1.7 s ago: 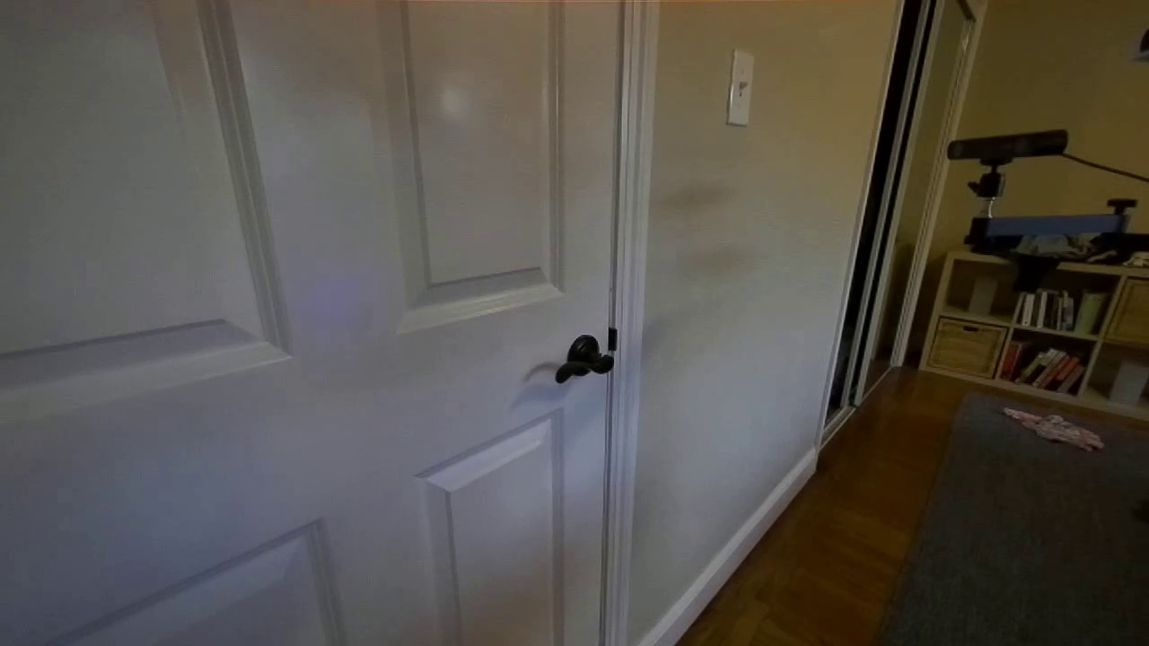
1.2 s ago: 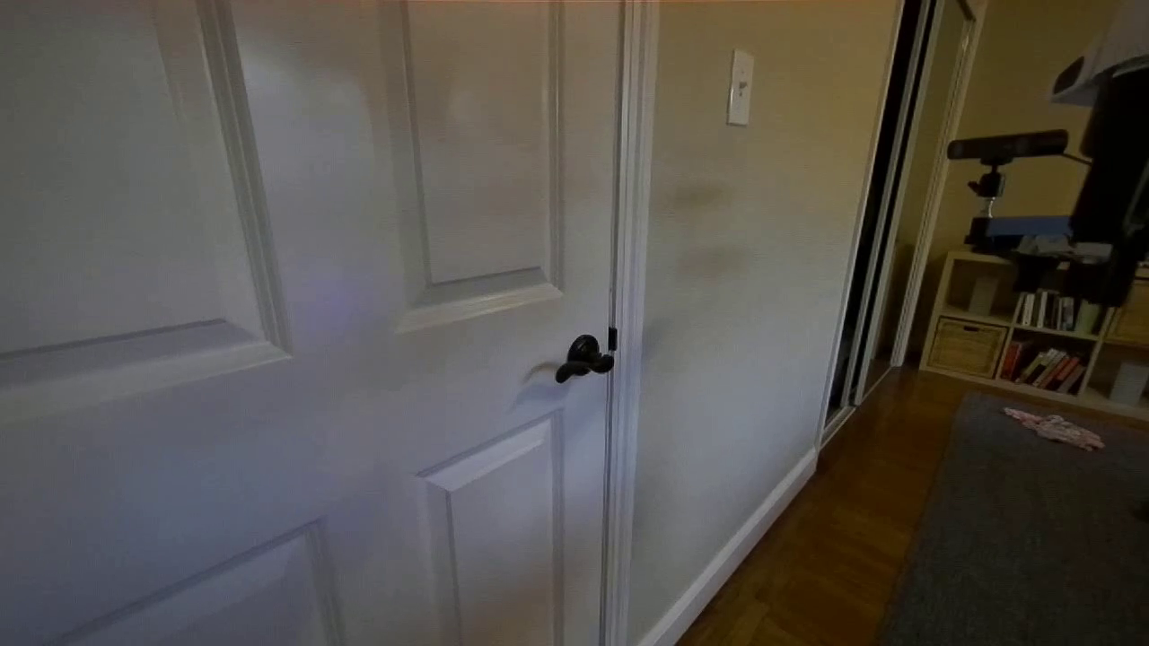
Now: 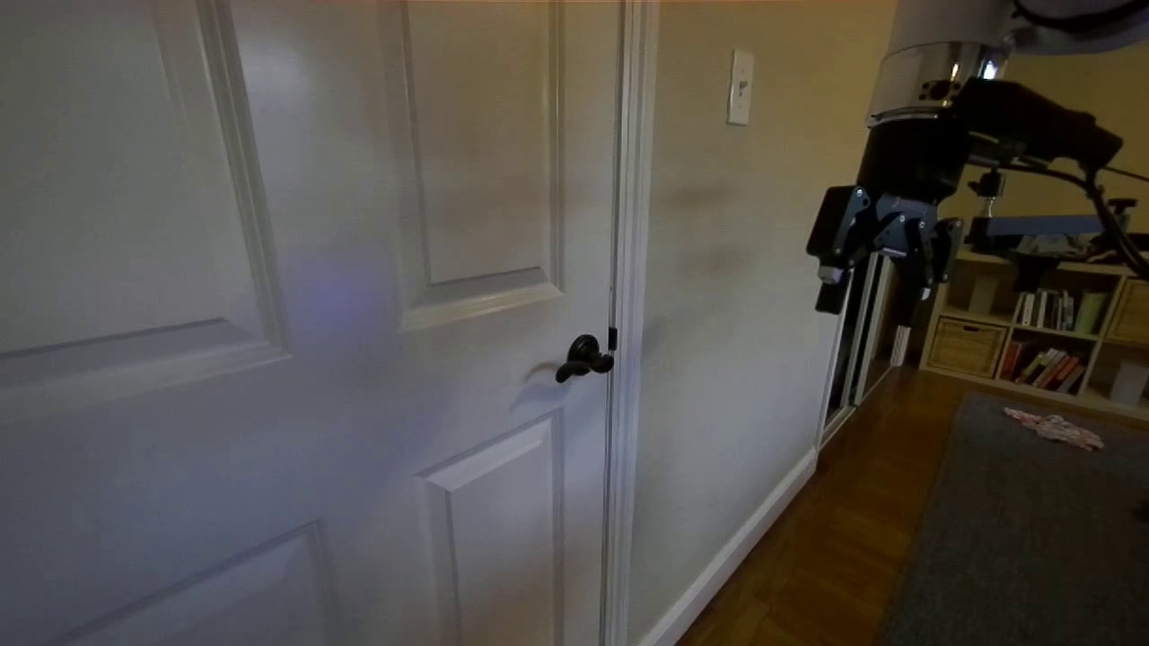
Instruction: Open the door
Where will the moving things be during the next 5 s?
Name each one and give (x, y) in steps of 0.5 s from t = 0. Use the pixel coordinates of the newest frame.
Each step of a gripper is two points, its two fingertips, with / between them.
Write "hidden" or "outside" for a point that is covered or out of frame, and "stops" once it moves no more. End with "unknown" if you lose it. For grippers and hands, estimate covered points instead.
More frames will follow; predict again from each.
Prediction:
gripper: (897, 324)/(829, 312) (843, 366)/(766, 354) (734, 388)/(659, 364) (661, 366)/(601, 328) (628, 368)/(574, 328) (606, 374)/(565, 342) (581, 390)/(562, 374) (564, 384)/(561, 381) (560, 382)/(537, 364) (580, 367)/(530, 330) (611, 376)/(557, 341)

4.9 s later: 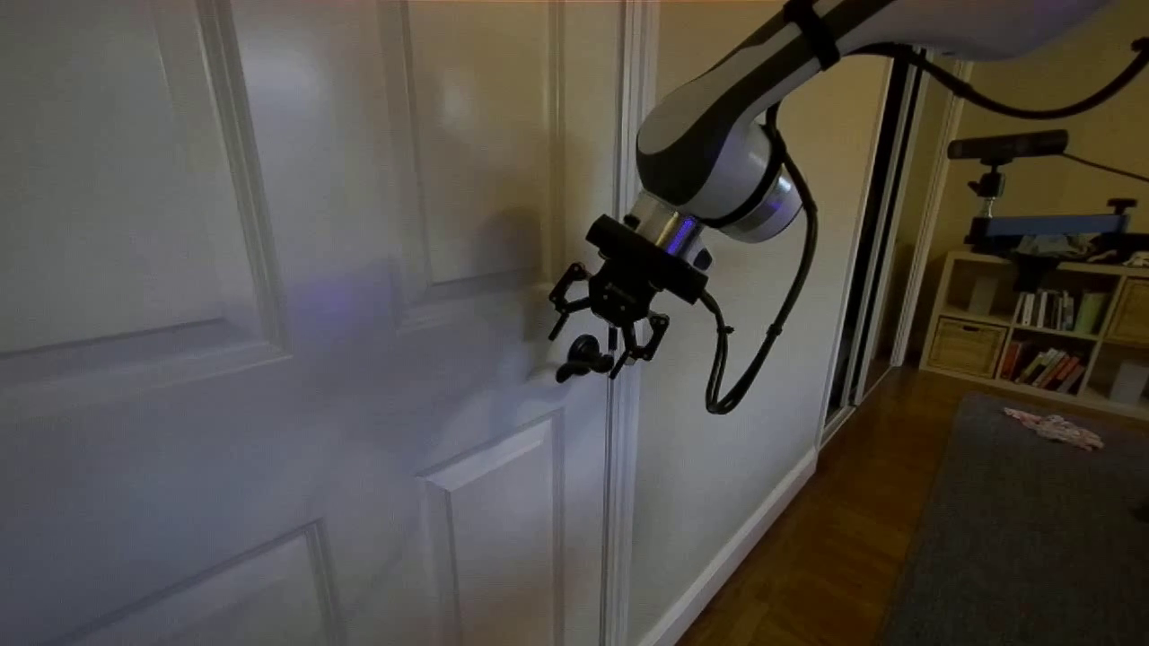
white panelled door with black handle: (307, 319) (307, 319) (307, 319) (307, 319) (307, 319) (311, 319) (316, 319) (328, 319) (339, 319) (351, 319) (359, 319)
gripper: (609, 375)/(554, 340) (605, 381)/(553, 349) (580, 382)/(554, 367) (577, 385)/(558, 374) (575, 397)/(556, 386) (577, 425)/(557, 416) (595, 446)/(575, 438) (605, 451)/(593, 447) (624, 453)/(620, 451) (702, 447)/(666, 435) (846, 345)/(776, 327)

